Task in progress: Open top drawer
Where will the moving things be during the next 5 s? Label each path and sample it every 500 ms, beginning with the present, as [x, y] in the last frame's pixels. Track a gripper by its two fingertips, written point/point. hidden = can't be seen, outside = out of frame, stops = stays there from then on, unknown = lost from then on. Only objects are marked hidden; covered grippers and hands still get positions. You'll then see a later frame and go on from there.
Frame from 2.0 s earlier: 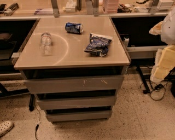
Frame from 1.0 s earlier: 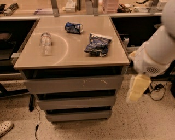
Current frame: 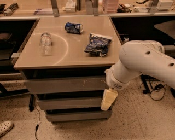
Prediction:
gray wooden drawer: [74, 71] [74, 71] [74, 71] [74, 71] [74, 71] [74, 71] [74, 72] [74, 75] [74, 79] [74, 82] [74, 86]
robot gripper with yellow fingers: [104, 109]/[106, 72] [97, 110]/[100, 75] [94, 108]/[98, 76] [93, 106]/[97, 76] [92, 104]/[95, 76] [92, 106]/[95, 78] [92, 109]/[95, 80] [94, 113]/[96, 83] [96, 118]/[98, 87] [100, 124]/[100, 91] [104, 132]/[103, 95]

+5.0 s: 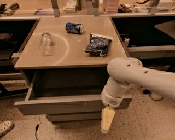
gray wooden drawer: [74, 86] [74, 89] [74, 92] [74, 94] [74, 94] [74, 94] [74, 94] [74, 94] [74, 94] [73, 95] [73, 96]
robot gripper with yellow fingers: [104, 132]/[103, 95] [108, 135]/[104, 98] [112, 138]/[105, 101] [113, 138]/[105, 101] [109, 131]/[103, 95] [106, 128]/[101, 92] [104, 133]/[101, 97] [107, 136]/[102, 102] [112, 138]/[106, 103] [115, 139]/[108, 105] [117, 139]/[110, 106]

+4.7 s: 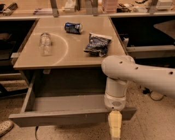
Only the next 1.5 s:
robot gripper with yellow fingers: [116, 139]/[109, 105] [118, 139]/[111, 107] [121, 139]/[113, 108] [122, 139]/[115, 109]

